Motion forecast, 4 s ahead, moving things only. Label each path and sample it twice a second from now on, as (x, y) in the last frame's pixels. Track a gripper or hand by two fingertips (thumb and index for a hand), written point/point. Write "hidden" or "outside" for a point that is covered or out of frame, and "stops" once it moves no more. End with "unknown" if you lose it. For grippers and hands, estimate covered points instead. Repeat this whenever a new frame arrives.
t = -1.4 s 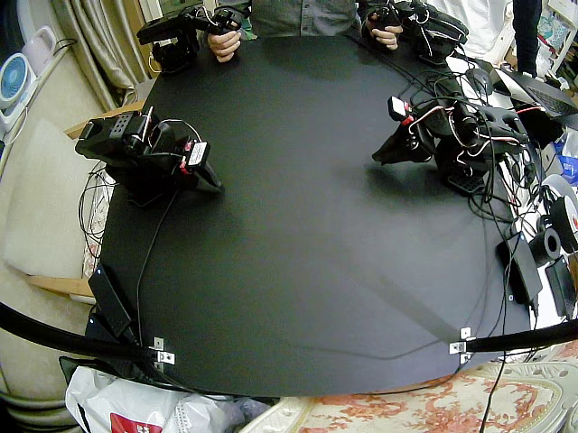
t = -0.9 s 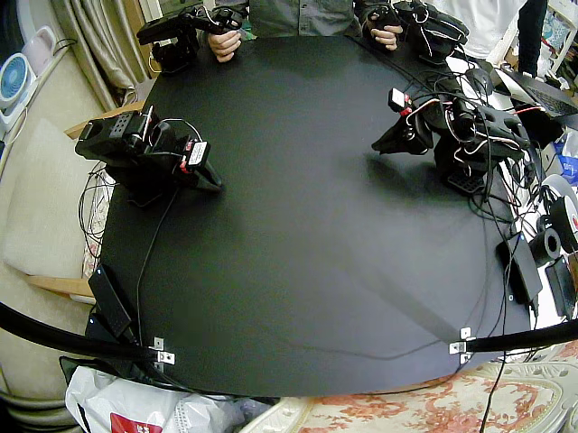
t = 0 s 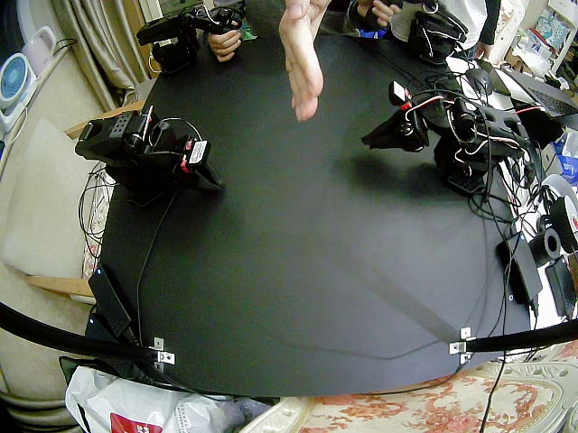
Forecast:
right gripper: (361, 139)/(365, 143) (343, 107)/(346, 112) (324, 74)/(328, 80) (311, 33)/(315, 38) outside outside outside outside (391, 161)/(394, 165)
hand on the right: (363, 3)/(375, 3) outside outside outside outside outside outside outside (381, 23)/(396, 31)
second person's hand: (295, 12)/(315, 93) (288, 8)/(309, 83) (281, 3)/(302, 72) (277, 1)/(302, 70) (288, 1)/(317, 65) (315, 0)/(349, 59) (371, 15)/(406, 65) (442, 41)/(468, 69) (513, 66)/(530, 73)

